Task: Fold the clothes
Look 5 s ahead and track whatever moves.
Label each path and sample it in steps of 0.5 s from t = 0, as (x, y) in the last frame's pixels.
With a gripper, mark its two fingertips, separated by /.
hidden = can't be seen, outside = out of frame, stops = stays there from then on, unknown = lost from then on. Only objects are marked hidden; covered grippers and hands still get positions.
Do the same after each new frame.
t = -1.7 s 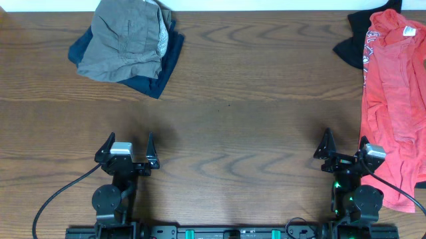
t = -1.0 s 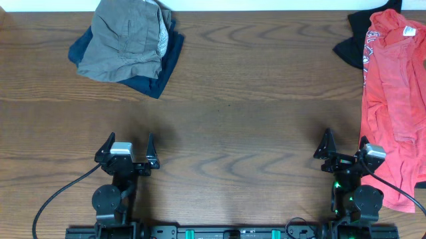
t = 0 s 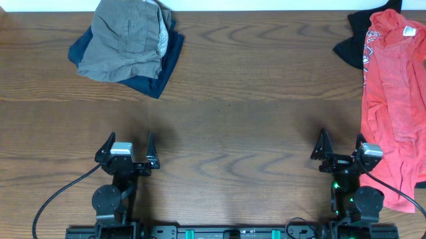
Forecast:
red soccer T-shirt: (394, 112) (394, 112) (394, 112) (394, 112) (394, 112) (394, 112) (394, 112) (390, 109) (369, 97) (334, 105) (313, 115)
robot's left gripper: (115, 133)/(151, 134) (110, 126)/(148, 127) (106, 94)/(145, 96) (130, 78)/(162, 82) (154, 81)/(183, 88) (156, 81)/(185, 89) (156, 81)/(185, 88) (156, 78)/(185, 86) (128, 69)/(161, 75) (92, 79)/(126, 78) (92, 85)/(126, 83)
robot's right gripper: (323, 129)/(357, 134) (325, 112)/(364, 111) (315, 58)/(352, 55) (333, 41)/(367, 38) (401, 77)/outside (399, 90)/(417, 94) (401, 91)/(406, 93) (412, 81)/(412, 81) (313, 52)/(313, 52) (207, 99)/(208, 98) (203, 109)/(225, 93)

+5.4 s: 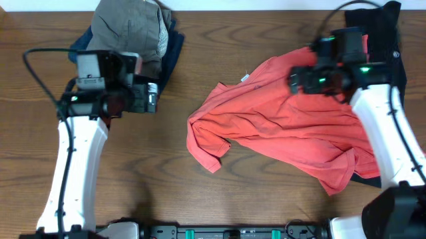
red soccer T-shirt: (307, 116) (307, 116) (307, 116) (307, 116) (294, 114) (272, 110) (259, 109) (251, 110) (244, 110) (249, 90) (256, 68)
black shirt: (376, 97) (376, 97) (376, 97) (376, 97) (372, 98) (366, 99) stops
robot's left gripper: (127, 89)/(159, 95) (135, 99)/(165, 104) (177, 133)/(203, 144) (188, 144)/(213, 152) (196, 156)/(197, 156) (156, 96)/(156, 96) (119, 85)/(120, 85) (119, 87)/(120, 87) (120, 90)/(121, 89) (94, 61)/(95, 61) (75, 37)/(76, 37)
robot's right gripper: (294, 79)/(326, 80) (326, 98)/(354, 106) (323, 89)/(354, 99) (323, 87)/(352, 96) (318, 93)/(341, 100) (310, 108)/(333, 114) (275, 136)/(297, 132) (271, 156)/(292, 151) (278, 152)/(278, 152) (347, 60)/(347, 60) outside

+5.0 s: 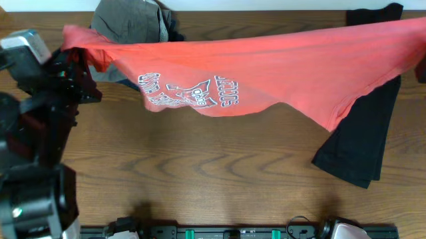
red soccer T-shirt: (256, 68) (254, 69) (241, 43) (242, 29) (253, 69) (251, 98) (248, 113) (251, 112) stops
robot's left gripper: (75, 37)/(76, 37) outside outside outside (139, 75)/(140, 76) (129, 104)/(130, 104) (137, 155)/(138, 155) (145, 119)/(146, 119) (159, 120)/(172, 120) (142, 97)/(174, 99) (174, 58)/(204, 66)
robot's right gripper: outside outside outside outside (372, 72)/(372, 72) (366, 116)/(366, 116) (352, 147)/(352, 147) (349, 130)/(349, 130) (339, 125)/(346, 127) (338, 101)/(367, 110) (340, 80)/(369, 87)

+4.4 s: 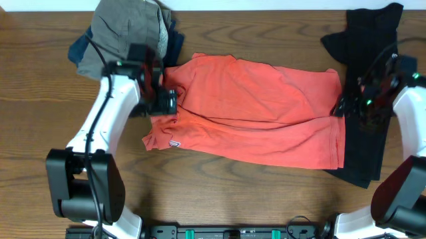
red soccer T-shirt: (252, 113) (252, 113) (252, 113) (251, 113) (251, 113) (251, 114) (250, 117) (250, 118) (250, 118) (249, 118) (248, 126)
robot's left gripper: (142, 111)/(173, 112) (171, 58)/(201, 66) (178, 57)/(205, 66) (180, 58)/(200, 68) (188, 68)/(188, 68) (175, 64)/(176, 64) (181, 88)/(182, 89) (181, 88)/(182, 88) (180, 86)/(181, 86) (175, 80)/(176, 80) (165, 100)/(165, 101)
robot's right gripper: (332, 113)/(360, 123) (342, 81)/(372, 88) (337, 78)/(365, 83) (339, 76)/(365, 81) (340, 76)/(363, 80) (342, 78)/(361, 82) (328, 74)/(347, 76) (310, 77)/(330, 76) (318, 76)/(324, 76) (326, 78)/(326, 78) (337, 104)/(337, 104)

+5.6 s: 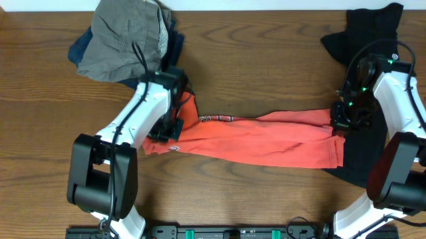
red soccer T-shirt: (245, 136) (245, 136) (245, 136) (245, 136) (250, 132) (249, 129) (230, 129) (230, 130) (231, 130) (231, 130) (224, 127)
robot's left gripper: (160, 143)/(161, 143) (148, 140)/(173, 148) (148, 124)/(177, 133) (149, 124)/(177, 132) (148, 122)/(178, 131) (150, 101)/(182, 110) (142, 100)/(175, 106) (148, 102)/(179, 106) (164, 131)/(191, 135) (185, 137)/(188, 137) (173, 125)/(175, 125)
robot's right gripper: (334, 134)/(334, 134) (323, 133)/(339, 138) (326, 143)/(342, 148) (330, 144)/(330, 144) (345, 121)/(345, 121) (316, 111)/(316, 111) (254, 120)/(263, 118) (245, 120)/(261, 115) (275, 109)/(295, 106) (277, 106)/(296, 104) (279, 110)/(279, 110)

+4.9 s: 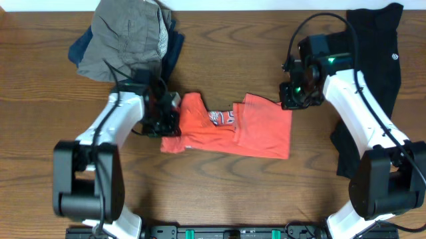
red soccer T-shirt: (226, 129) (216, 121) (238, 123) (246, 128) (248, 133) (252, 139) (251, 138) (249, 132) (247, 127) stops
robot's left gripper: (177, 132)/(178, 132) (172, 119)/(173, 120) (223, 124)/(224, 125) (233, 125)/(255, 145) (255, 123)/(275, 148) (236, 112)/(258, 135) (257, 115)/(276, 138) (256, 94)/(276, 115) (228, 76)/(250, 93) (218, 70)/(241, 88) (253, 106)/(277, 126)
robot's right gripper: (283, 106)/(283, 106) (268, 127)/(268, 127) (267, 129)/(267, 129) (298, 94)/(308, 96) (332, 88)/(346, 92) (332, 88)/(346, 92) (333, 88)/(349, 92) (334, 89)/(350, 93) (334, 89)/(350, 93) (336, 89)/(353, 93) (336, 88)/(354, 92)

